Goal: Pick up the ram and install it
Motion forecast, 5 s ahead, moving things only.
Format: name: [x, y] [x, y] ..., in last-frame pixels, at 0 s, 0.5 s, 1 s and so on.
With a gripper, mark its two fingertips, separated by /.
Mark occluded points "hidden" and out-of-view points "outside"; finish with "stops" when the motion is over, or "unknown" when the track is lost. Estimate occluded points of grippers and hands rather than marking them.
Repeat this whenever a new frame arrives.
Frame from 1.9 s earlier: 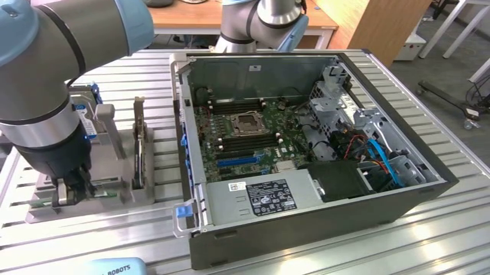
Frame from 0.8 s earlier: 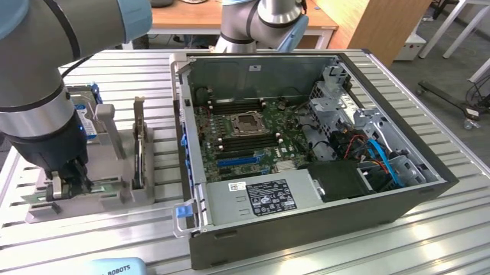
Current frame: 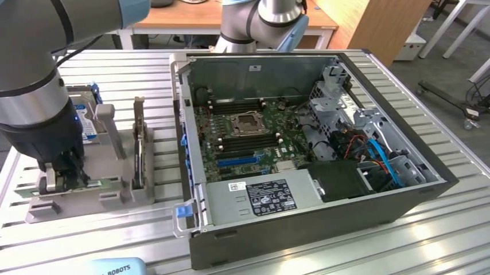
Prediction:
green RAM stick: [64, 188] [60, 184] [56, 180] [53, 176] [50, 172] [46, 168] [43, 163] [39, 158] [35, 153] [31, 148] [27, 144]
gripper: [80, 184]/[80, 185] [78, 180]/[77, 181] [75, 176]/[75, 177] [72, 171]/[72, 172] [69, 166]/[69, 168] [66, 162]/[66, 163] [63, 158]/[63, 159] [60, 153]/[60, 154] [57, 148]/[57, 149] [54, 143]/[53, 144] [51, 138]/[50, 139]

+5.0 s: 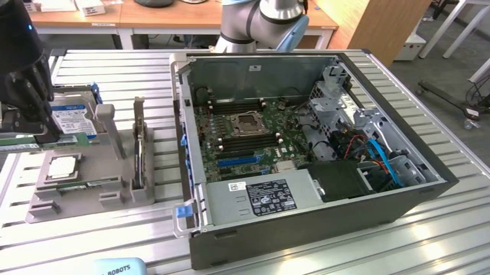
green RAM stick: [27, 144] [22, 140] [19, 136] [17, 133] [15, 132] [16, 132] [23, 131] [33, 130] [43, 129] [53, 128] [63, 127]
gripper: [51, 138]/[50, 139] [48, 133]/[47, 134] [45, 129]/[44, 130] [42, 125]/[42, 126] [42, 124]/[41, 125] [41, 123]/[41, 125] [46, 123]/[46, 124] [54, 123]/[54, 124] [65, 122]/[65, 123] [76, 121]/[76, 122] [86, 120]/[86, 121]

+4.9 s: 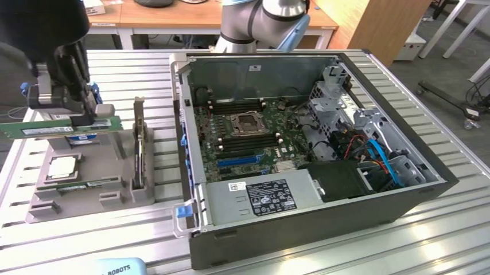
green RAM stick: [61, 128] [71, 127] [81, 126] [91, 126] [101, 125] [112, 124] [122, 123] [132, 122] [142, 121] [153, 120] [162, 119]
gripper: [84, 120]/[84, 121] [93, 120]/[93, 121] [102, 119]/[102, 120] [113, 118]/[113, 119] [123, 118]/[123, 118] [134, 117]/[134, 118] [143, 116]/[143, 117] [153, 115]/[153, 116] [162, 115]/[162, 116] [172, 114]/[172, 115] [181, 113]/[181, 114]

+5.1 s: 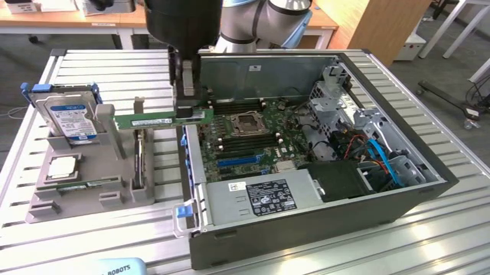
green RAM stick: [164, 119] [174, 118] [184, 118] [195, 117] [207, 116] [217, 114] [228, 113] [239, 112] [248, 112] [257, 112] [266, 111]
gripper: [183, 113]/[183, 114] [193, 112]/[193, 113] [203, 112]/[203, 112] [213, 111]/[213, 112] [224, 110]/[224, 111] [235, 109]/[235, 110] [246, 108]/[246, 109] [257, 108]/[257, 108] [266, 107]/[266, 108] [275, 106]/[275, 107] [283, 106]/[284, 106]

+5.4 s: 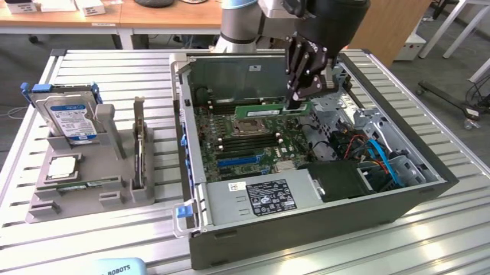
green RAM stick: [273, 111] [275, 109] [277, 108] [279, 107] [281, 106] [279, 103] [277, 100] [274, 96] [272, 92] [269, 89] [268, 87]
gripper: [290, 105]/[290, 106] [296, 105]/[297, 105] [300, 104]/[300, 105] [299, 104]/[300, 105] [297, 102]/[298, 102] [295, 98]/[296, 99] [293, 96]/[294, 96] [290, 92]/[291, 93] [287, 88]/[287, 88] [284, 84]/[285, 85] [283, 82]/[283, 83]

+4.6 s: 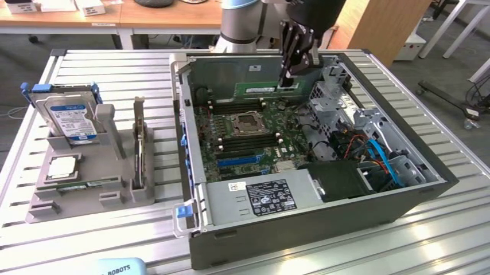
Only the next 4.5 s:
green RAM stick: [269, 88] [268, 87] [268, 87] [267, 88] [265, 91] [264, 94] [264, 97] stops
gripper: [284, 84]/[284, 84] [282, 82]/[283, 82] [282, 81]/[282, 82] [281, 82]/[282, 83] [280, 86]/[280, 87] [279, 90]/[279, 90] [278, 93]/[278, 93] stops

